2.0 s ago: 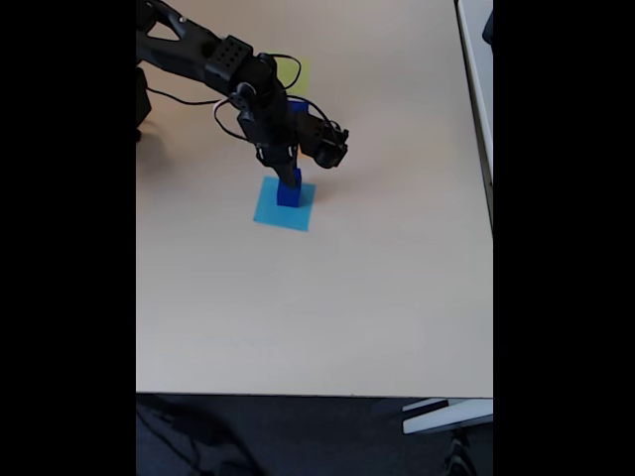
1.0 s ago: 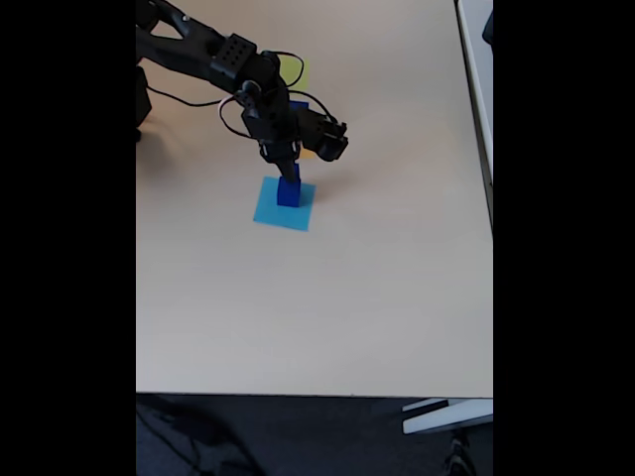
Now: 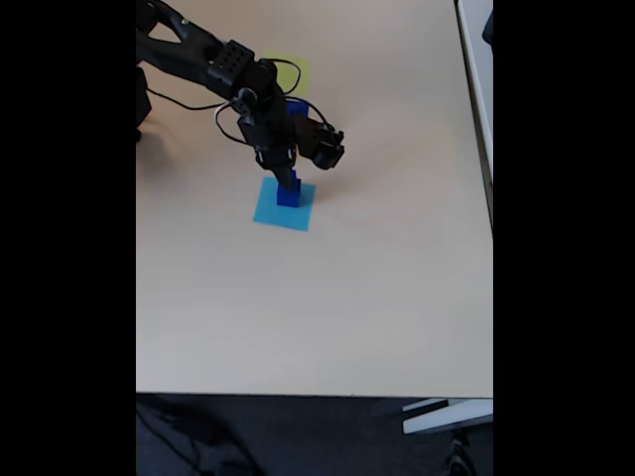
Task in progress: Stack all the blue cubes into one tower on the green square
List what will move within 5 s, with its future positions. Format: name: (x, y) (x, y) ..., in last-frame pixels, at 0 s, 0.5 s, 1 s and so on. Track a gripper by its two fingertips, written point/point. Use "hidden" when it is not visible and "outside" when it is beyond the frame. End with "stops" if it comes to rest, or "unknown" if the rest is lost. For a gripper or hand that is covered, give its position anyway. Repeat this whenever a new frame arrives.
gripper: (292, 174)/(291, 181) (291, 175)/(291, 182) (292, 175)/(292, 183) (292, 175)/(292, 187) (292, 175)/(291, 193) (308, 161)/(306, 183) (329, 83)/(331, 107) (318, 94)/(324, 116) (318, 95)/(327, 117) (304, 80)/(308, 105) (299, 87)/(300, 112)

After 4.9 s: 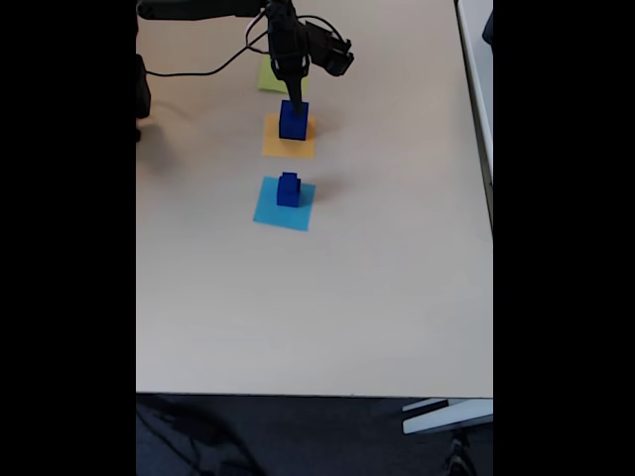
gripper: (299, 87)/(300, 112) (294, 91)/(294, 117) (295, 97)/(294, 120) (296, 102)/(295, 122) (296, 101)/(295, 116) (296, 101)/(295, 114) (296, 103)/(295, 115) (295, 104)/(295, 110) (296, 105)/(296, 108) (296, 108)/(296, 111) (301, 113)/(301, 116)

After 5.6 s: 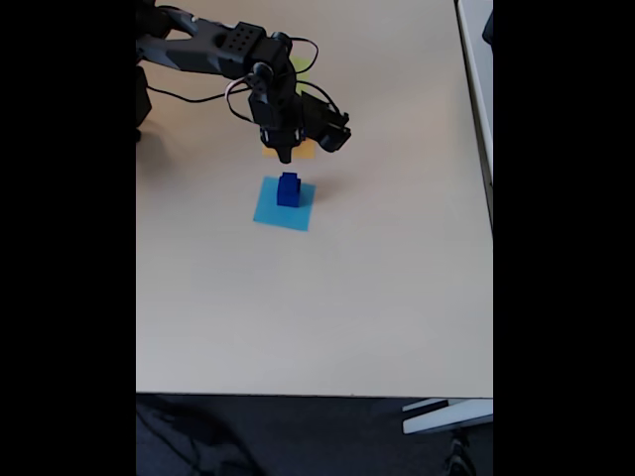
gripper: (289, 153)/(288, 156) (292, 163)/(292, 166) (291, 170)/(291, 174) (293, 171)/(293, 174) (293, 171)/(293, 174) (292, 172)/(292, 175) (292, 171)/(292, 180) (305, 160)/(307, 179) (326, 95)/(329, 122) (316, 111)/(317, 140) (324, 100)/(324, 129)

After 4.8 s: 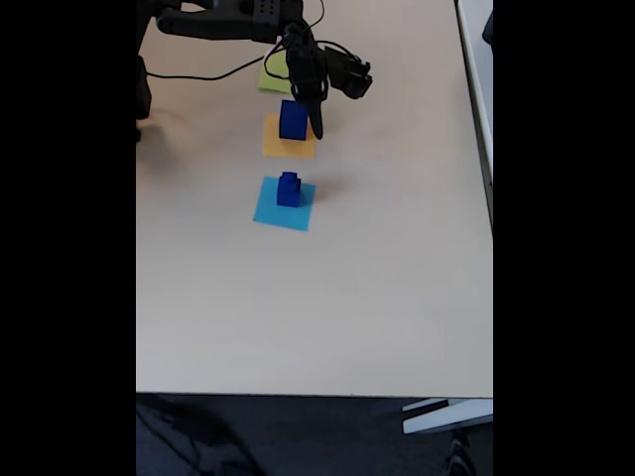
large blue cube: (294, 120) (294, 120) (294, 120) (294, 120) (294, 120) (293, 108) (293, 95) (293, 82) (293, 67) (288, 59) (288, 59)
gripper: (321, 106)/(322, 135) (323, 98)/(320, 137) (318, 95)/(314, 133) (301, 98)/(298, 135) (296, 102)/(294, 133) (295, 104)/(293, 122) (306, 98)/(305, 117) (295, 74)/(290, 91) (297, 58)/(292, 75) (291, 54)/(284, 70) (291, 54)/(286, 69)

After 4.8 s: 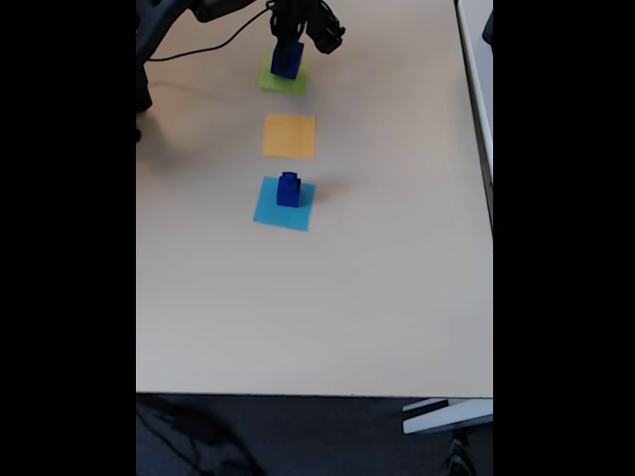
gripper: (291, 54)/(285, 69) (292, 52)/(289, 68) (291, 52)/(289, 68) (290, 53)/(287, 69) (290, 52)/(286, 77) (316, 40)/(324, 77) (343, 61)/(352, 100) (352, 98)/(357, 120) (355, 110)/(358, 121) (348, 125)/(348, 130) (324, 132)/(321, 156)

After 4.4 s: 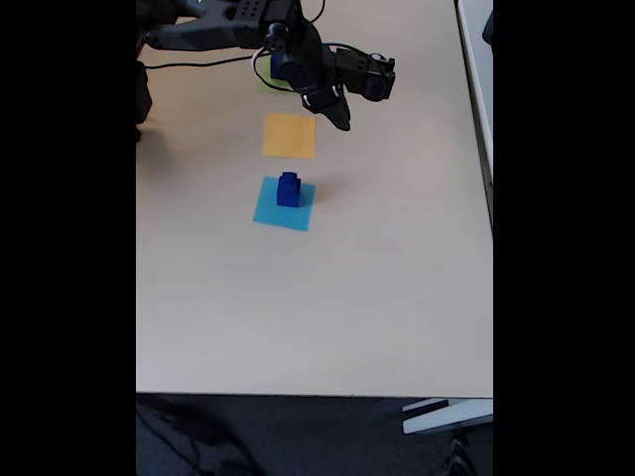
gripper: (351, 120)/(351, 125) (328, 131)/(325, 154) (310, 149)/(306, 169) (302, 157)/(300, 175) (294, 163)/(291, 179) (293, 164)/(291, 179) (294, 166)/(291, 180) stops

